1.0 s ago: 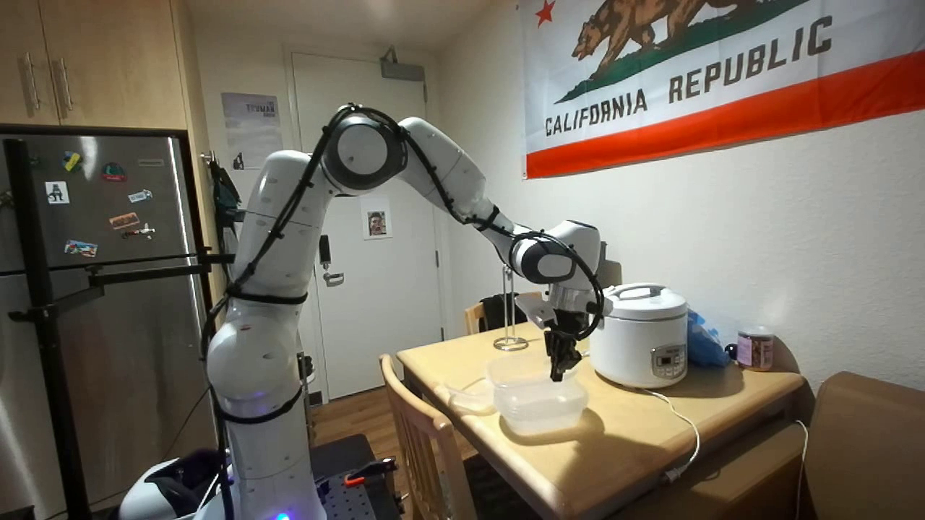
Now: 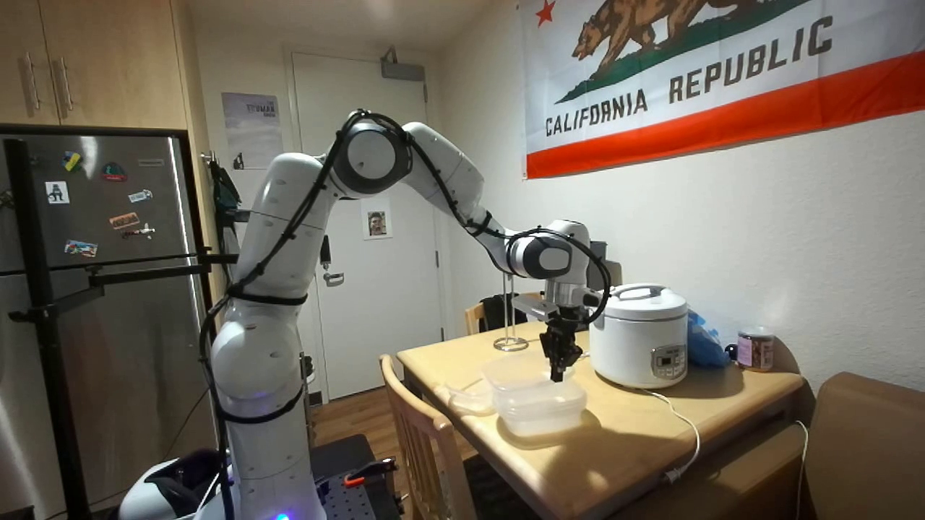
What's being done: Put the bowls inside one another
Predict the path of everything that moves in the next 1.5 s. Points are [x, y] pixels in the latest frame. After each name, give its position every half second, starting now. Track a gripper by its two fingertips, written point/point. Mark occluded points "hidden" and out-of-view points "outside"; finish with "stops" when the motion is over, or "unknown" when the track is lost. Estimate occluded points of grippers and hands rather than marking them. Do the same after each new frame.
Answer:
clear plastic bowl: [528, 384] [529, 389] [526, 399] [529, 403]
gripper: [558, 381]/[556, 380] [558, 384]/[556, 383] [555, 394]/[551, 391] [549, 384]/[534, 371]

